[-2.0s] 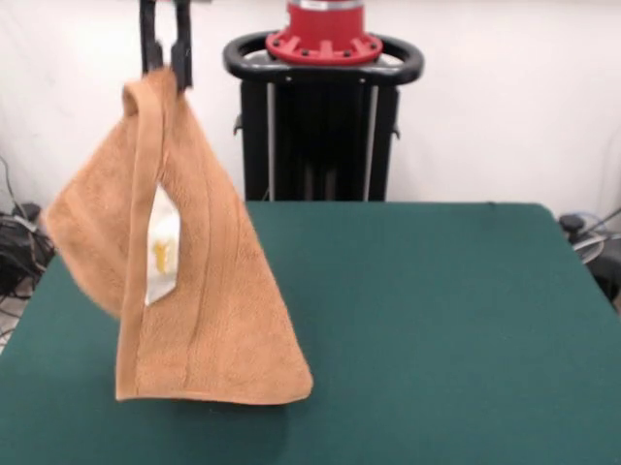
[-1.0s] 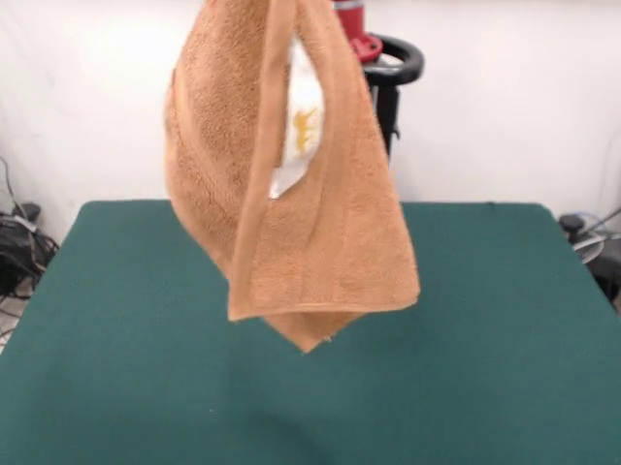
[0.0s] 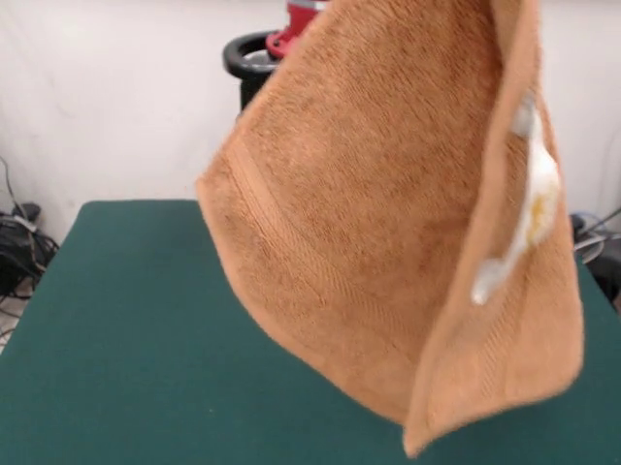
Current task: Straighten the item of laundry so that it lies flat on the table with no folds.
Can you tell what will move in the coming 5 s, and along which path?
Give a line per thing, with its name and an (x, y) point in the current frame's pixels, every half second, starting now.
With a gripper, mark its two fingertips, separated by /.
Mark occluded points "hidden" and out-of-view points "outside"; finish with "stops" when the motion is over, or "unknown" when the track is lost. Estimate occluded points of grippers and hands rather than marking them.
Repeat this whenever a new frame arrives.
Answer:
orange towel: (412, 211) (446, 326) (439, 379) (326, 453) (252, 455) (212, 413) (271, 363) (229, 372) (188, 405) (190, 431) (189, 425)
gripper: outside (568, 77)/(568, 77) (558, 175)/(558, 175) (394, 286)/(394, 286) (293, 288)/(293, 288) (282, 219)/(282, 219) (332, 121)/(332, 121) (306, 149)/(306, 149) (249, 227)/(249, 227) (242, 298)/(242, 298) (250, 308)/(250, 308)

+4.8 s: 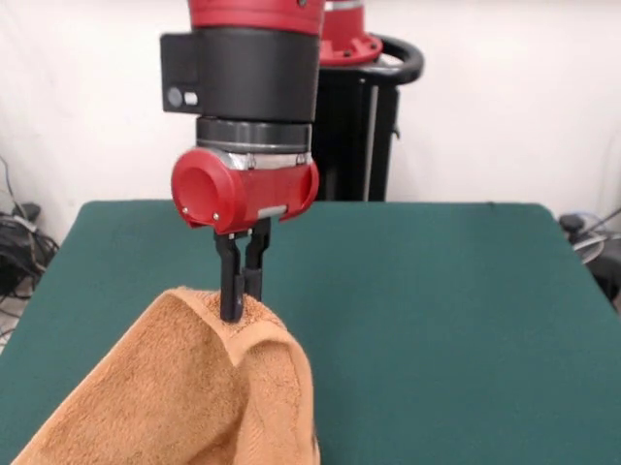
orange towel: (188, 434) (192, 405) (194, 377) (200, 358) (232, 335) (259, 316) (271, 305) (271, 306) (274, 314) stops
gripper: (251, 310)/(251, 310) (246, 274)/(246, 274) (251, 239)/(251, 239) (265, 229)/(265, 229) (291, 212)/(291, 212) (313, 187)/(313, 187) (309, 177)/(309, 177) (311, 178)/(311, 178) (328, 177)/(300, 177) (341, 169)/(313, 168) (333, 164)/(304, 164)

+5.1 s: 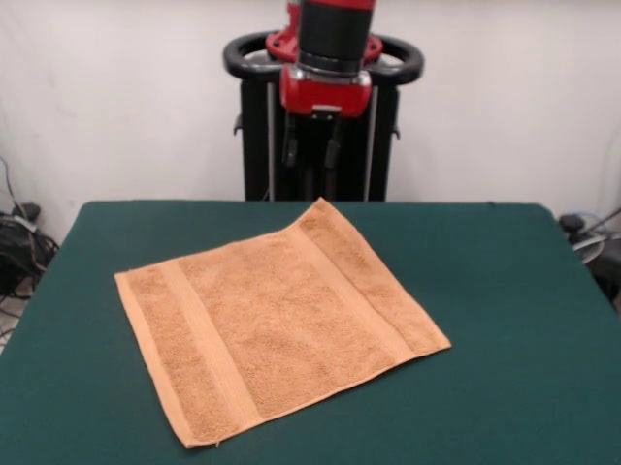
gripper: (328, 166)/(299, 166) (292, 193)/(261, 192) (285, 247)/(256, 247) (312, 261)/(285, 262) (331, 242)/(305, 243) (342, 216)/(318, 218) (349, 219)/(325, 222) (350, 222)/(327, 225) (346, 224)/(322, 226) (335, 217)/(308, 219) (331, 200)/(303, 202)

